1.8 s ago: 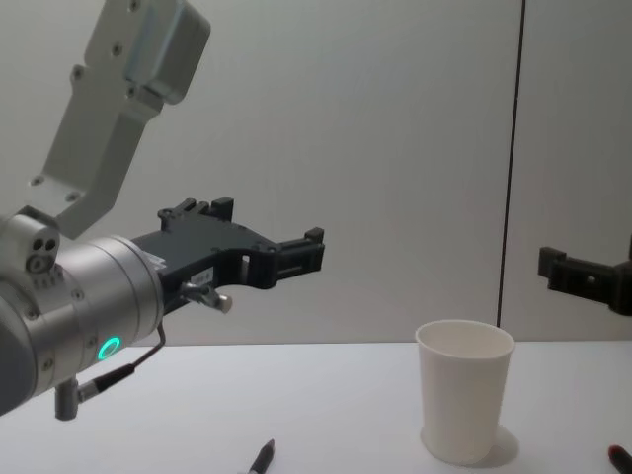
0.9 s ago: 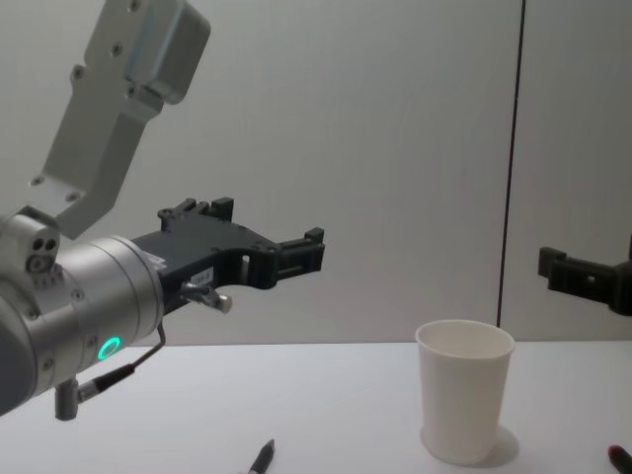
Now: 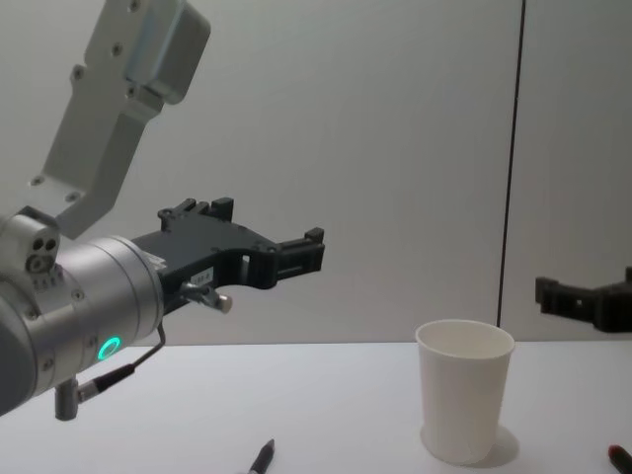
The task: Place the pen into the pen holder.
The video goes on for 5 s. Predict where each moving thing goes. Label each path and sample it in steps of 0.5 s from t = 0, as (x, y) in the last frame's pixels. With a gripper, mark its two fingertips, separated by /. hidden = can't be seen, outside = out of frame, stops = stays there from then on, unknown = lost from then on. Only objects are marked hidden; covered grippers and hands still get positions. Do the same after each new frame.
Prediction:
black marker with red end: (625, 466) (625, 466) (625, 466) (625, 466) (625, 466) (624, 467) (620, 469) (600, 472) (606, 470) (605, 419) (604, 368)
right gripper: (542, 290)/(630, 279) (562, 339)/(630, 329) (588, 386)/(630, 377) (605, 431)/(630, 422) (612, 457)/(630, 448) outside outside outside outside outside outside

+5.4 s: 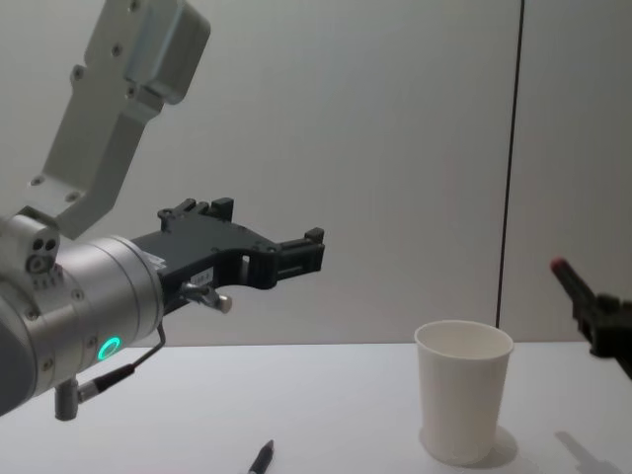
black marker with red end: (603, 327) (557, 277) (511, 228) (464, 245) (444, 297) (451, 367) stops
right gripper: (582, 309)/(605, 304) (536, 259)/(560, 254) (491, 209)/(514, 204) (445, 223)/(467, 214) (419, 250)/(446, 233) (396, 245)/(448, 230) (394, 229)/(457, 214) (401, 198)/(471, 187) (438, 180)/(512, 173) (503, 198)/(583, 195) (570, 231)/(626, 230)

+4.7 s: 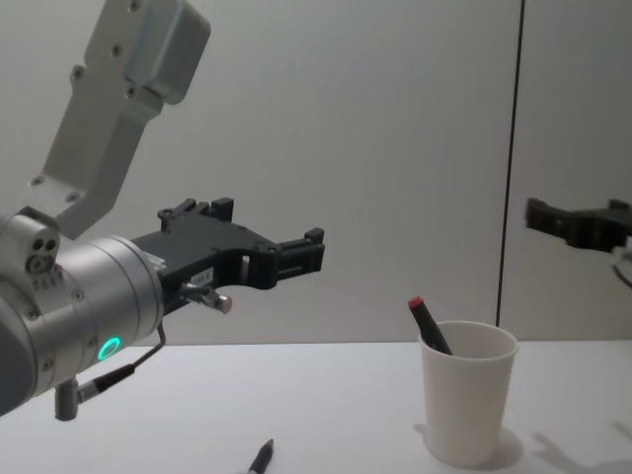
left gripper: (225, 208)/(316, 240) (225, 208)/(316, 240) (225, 208)/(316, 240) (221, 225)/(311, 252) (222, 272)/(308, 290) (227, 335)/(310, 352) (220, 383)/(303, 402) (213, 431)/(297, 452) (207, 462)/(291, 472) (200, 472)/(284, 472) (210, 472)/(263, 472)
right gripper: (533, 211)/(616, 210) (594, 244)/(630, 243) (618, 262)/(630, 260) (624, 267)/(630, 265) stops

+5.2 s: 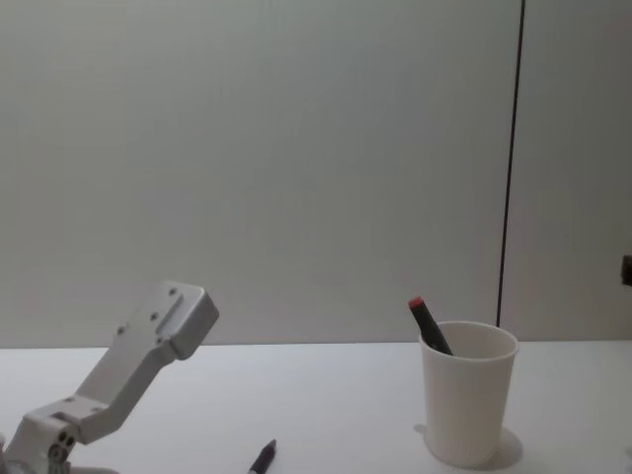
black and silver ballpoint pen: (257, 469) (265, 470) (245, 415) (240, 324) (263, 232) (306, 158) (333, 125) (341, 117) stops
left gripper: (213, 472)/(255, 472) (225, 472)/(241, 472) (215, 431)/(236, 437) (209, 339)/(232, 347) (229, 252)/(251, 261) (264, 187)/(286, 196) (286, 159)/(308, 169) (293, 153)/(315, 163) stops
right gripper: (627, 270)/(630, 268) (627, 270)/(630, 268) (627, 270)/(630, 268) (627, 270)/(630, 268) (627, 270)/(630, 268) (627, 270)/(630, 268) (622, 263)/(630, 262) (602, 236)/(630, 237) (568, 181)/(622, 189) (525, 113)/(595, 131) (464, 94)/(525, 114)

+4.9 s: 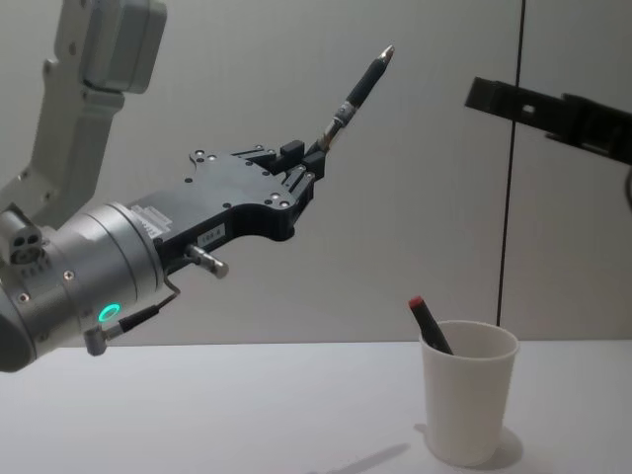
black and silver ballpoint pen: (344, 115) (344, 115) (344, 115) (344, 115) (344, 115) (344, 115) (342, 115) (342, 115) (345, 114) (346, 113) (371, 110)
left gripper: (295, 150)/(317, 161) (295, 150)/(317, 161) (295, 150)/(317, 161) (295, 150)/(317, 161) (295, 150)/(317, 161) (295, 150)/(317, 161) (295, 150)/(317, 161) (293, 149)/(321, 163) (284, 145)/(333, 169) (270, 138)/(349, 178) (270, 138)/(349, 178)
right gripper: (475, 93)/(536, 114) (421, 97)/(482, 115) (382, 85)/(441, 105) (358, 66)/(410, 88) (340, 59)/(388, 80) (336, 65)/(371, 81) (347, 67)/(364, 77) (352, 65)/(364, 72) (355, 61)/(368, 69) (357, 57)/(370, 65) (383, 54)/(397, 61)

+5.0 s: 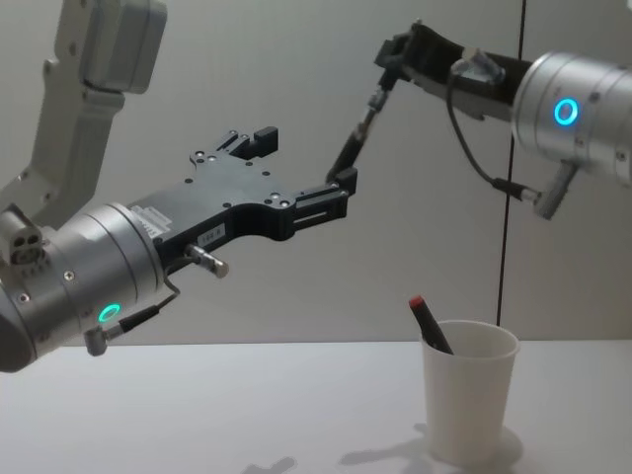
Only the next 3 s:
black and silver ballpoint pen: (371, 110) (433, 103) (467, 128) (500, 154) (499, 206) (486, 283) (481, 387)
right gripper: (383, 54)/(397, 61) (440, 48)/(456, 53) (469, 78)/(487, 82) (498, 108)/(517, 110) (494, 157)/(515, 157) (472, 194)/(505, 193) (450, 204)/(512, 201)

